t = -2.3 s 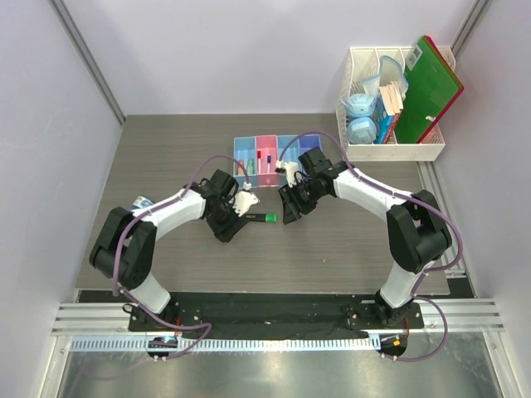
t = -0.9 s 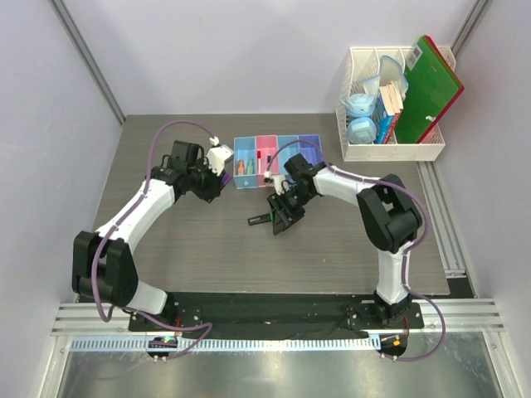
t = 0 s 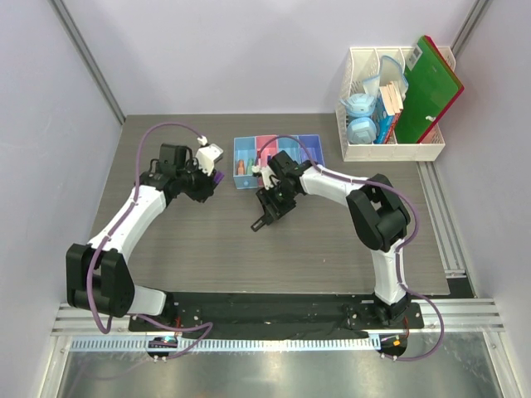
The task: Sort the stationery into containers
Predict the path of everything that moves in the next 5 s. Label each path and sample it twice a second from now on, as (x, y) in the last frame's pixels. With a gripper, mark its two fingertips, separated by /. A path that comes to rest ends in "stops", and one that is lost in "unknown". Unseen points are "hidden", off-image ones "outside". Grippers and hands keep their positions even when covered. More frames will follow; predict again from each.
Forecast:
green-capped black highlighter: (264, 221) (265, 221) (258, 221) (257, 220) (266, 227) (296, 173) (309, 150) (309, 161) stops
purple-capped black highlighter: (212, 184) (211, 186) (211, 186) (208, 185) (207, 183) (210, 181) (214, 179) (226, 169) (271, 153) (302, 149) (310, 139)
robot's left gripper: (209, 189)/(212, 192) (207, 192)/(211, 194) (207, 192)/(210, 194) (206, 190)/(209, 193) (204, 189)/(207, 191) (208, 186)/(211, 189) (211, 186)/(214, 188) (221, 177)/(224, 179) (269, 157)/(271, 159) (302, 155)/(305, 156) (312, 140)/(314, 140)
robot's right gripper: (268, 223)/(277, 217) (263, 219)/(273, 214) (253, 220)/(264, 214) (252, 218)/(256, 214) (259, 224)/(263, 220) (295, 168)/(300, 165) (304, 146)/(310, 144) (303, 153)/(315, 149) (322, 142)/(340, 137) (352, 158)/(376, 150) (359, 162)/(383, 153)

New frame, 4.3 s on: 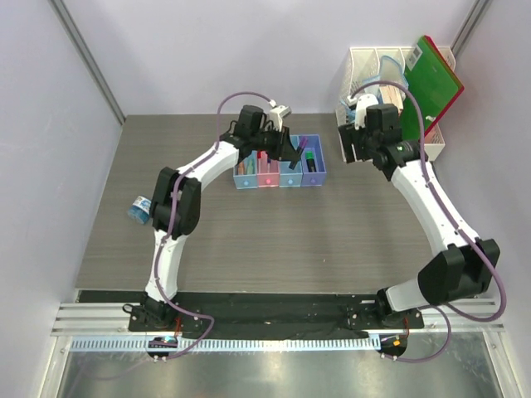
green-capped black highlighter: (310, 161) (310, 161) (310, 161) (307, 162) (305, 162) (305, 162) (305, 162) (304, 162) hidden hidden (281, 186)
purple-capped black highlighter: (299, 153) (307, 143) (313, 149) (315, 159) (316, 159) (316, 159) (315, 159) (309, 160) (300, 166) (295, 179) (291, 184)
pastel four-compartment organizer: (279, 161) (279, 161) (279, 161) (279, 161) (279, 161) (279, 161) (278, 161) (272, 162) (264, 168) (257, 179) (253, 182)
robot's left gripper: (298, 156)/(300, 157) (312, 138)/(314, 138) (311, 152)/(313, 152) (309, 150)/(315, 150) (268, 127)/(275, 129) (240, 162)/(246, 165) (239, 163)/(245, 165) (242, 163)/(248, 165) (236, 172)/(241, 174) (227, 181)/(233, 183) (227, 175)/(233, 178)
robot's right gripper: (349, 150)/(372, 143) (359, 162)/(384, 153) (357, 163)/(382, 155) (355, 165)/(379, 157) (341, 164)/(361, 160) (325, 154)/(342, 151) (310, 158)/(326, 155) (297, 164)/(313, 159) (291, 171)/(306, 165) (287, 190)/(301, 182) (288, 193)/(302, 183)

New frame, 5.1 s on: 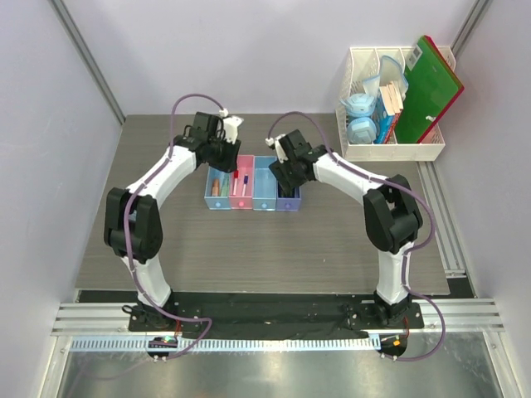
small blue jar: (142, 209) (142, 209) (142, 209) (142, 209) (142, 209) (141, 206) (141, 205) (142, 202) (144, 201) (150, 196) (168, 201)
robot's left gripper: (231, 166)/(237, 169) (196, 158)/(208, 163) (130, 211)/(159, 217) (119, 221)/(145, 224) (121, 210)/(142, 216) (122, 206)/(141, 214) (127, 203)/(144, 211) (132, 201)/(146, 209) (134, 199)/(147, 207) (137, 188)/(149, 199) (157, 192)/(168, 205)
robot's right gripper: (285, 189)/(300, 179) (285, 164)/(304, 151) (307, 174)/(327, 158) (312, 183)/(332, 166) (318, 181)/(338, 164) (323, 180)/(344, 165) stops

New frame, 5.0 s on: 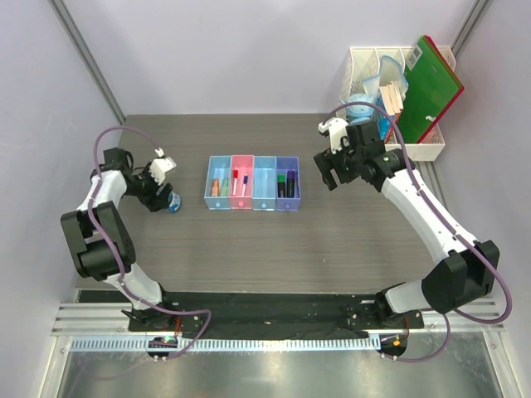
small blue jar: (170, 201) (173, 201) (181, 201) (181, 201) (180, 201) (203, 167) (260, 162) (272, 167) (265, 174) (265, 178) (264, 181)
robot's left gripper: (159, 192)/(169, 205) (166, 189)/(177, 202) (173, 188)/(185, 202) (178, 189)/(188, 200) (177, 189)/(187, 199) (185, 150)/(198, 162) (259, 146)/(270, 158) (274, 153)/(284, 166) (265, 162)/(275, 175) (264, 165)/(275, 178) (265, 169)/(275, 181)
robot's right gripper: (325, 180)/(346, 166) (325, 181)/(346, 167) (325, 181)/(347, 167) (326, 181)/(348, 168) (327, 182)/(349, 168) (329, 184)/(353, 169) (338, 190)/(364, 177) stops

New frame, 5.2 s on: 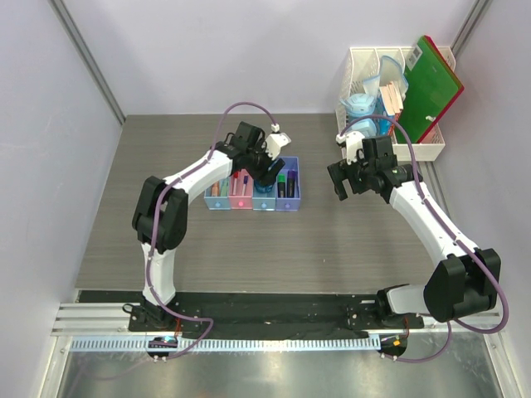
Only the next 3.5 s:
robot's left gripper: (264, 169)/(275, 182) (262, 162)/(277, 180) (206, 141)/(233, 156) (183, 174)/(211, 186) (175, 172)/(204, 182) (166, 171)/(195, 178) stops

